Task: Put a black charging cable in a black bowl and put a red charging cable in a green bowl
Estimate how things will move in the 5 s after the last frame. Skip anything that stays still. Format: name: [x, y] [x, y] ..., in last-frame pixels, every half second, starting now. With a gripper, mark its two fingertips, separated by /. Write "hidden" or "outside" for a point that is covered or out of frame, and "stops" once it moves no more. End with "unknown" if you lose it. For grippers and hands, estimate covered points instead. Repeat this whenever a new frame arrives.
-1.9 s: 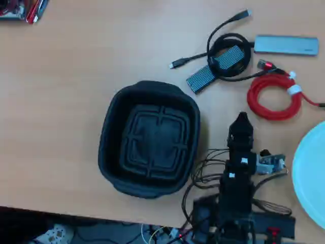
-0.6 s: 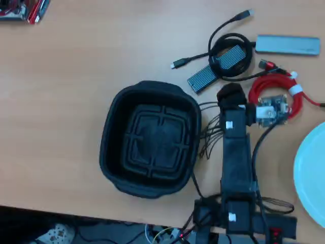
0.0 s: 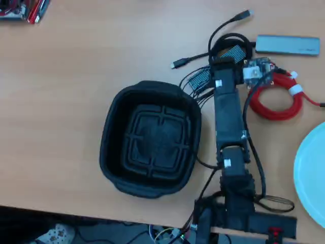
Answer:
black charging cable: [232, 53] [233, 52] [232, 51] [232, 51] [216, 59] [214, 60] [220, 61] [213, 61] [204, 56] [171, 89] [145, 120]
red charging cable: [277, 94] [277, 94] [277, 94] [278, 95] [279, 96] [279, 97] [281, 101] stops
black robot gripper: [223, 60]/[225, 78] [224, 64]/[226, 83] [227, 64]/[228, 82] [227, 71]/[227, 78] [217, 77]/[218, 81] [215, 77]/[216, 82] [214, 76]/[215, 80] [210, 74]/[211, 79] [201, 71]/[203, 76] [173, 101]/[175, 105] [149, 131]/[153, 133]

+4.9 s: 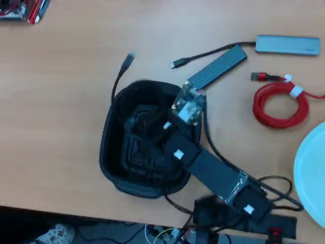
black charging cable: [144, 116] [148, 135] [157, 137] [152, 142] [152, 145] stops
black robot gripper: [150, 126]/[153, 129] [148, 150]/[151, 152] [154, 150]/[158, 152] [148, 145]/[162, 154] [153, 121]/[164, 135] [186, 74]/[191, 90] [257, 69]/[254, 86] [274, 95]/[267, 112] [273, 101]/[265, 119] [271, 107]/[266, 119] [269, 112]/[267, 117]

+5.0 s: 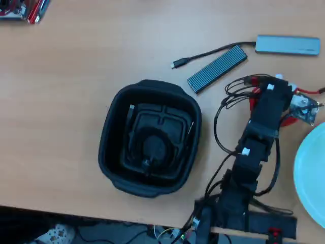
red charging cable: [278, 100] [280, 98] [292, 101] [322, 131] hidden hidden hidden hidden hidden hidden hidden
black robot gripper: [269, 112]/[267, 117] [267, 111]/[265, 115] [277, 114]/[274, 118] [309, 139]/[305, 142] outside outside outside outside outside outside [270, 88]/[268, 94]

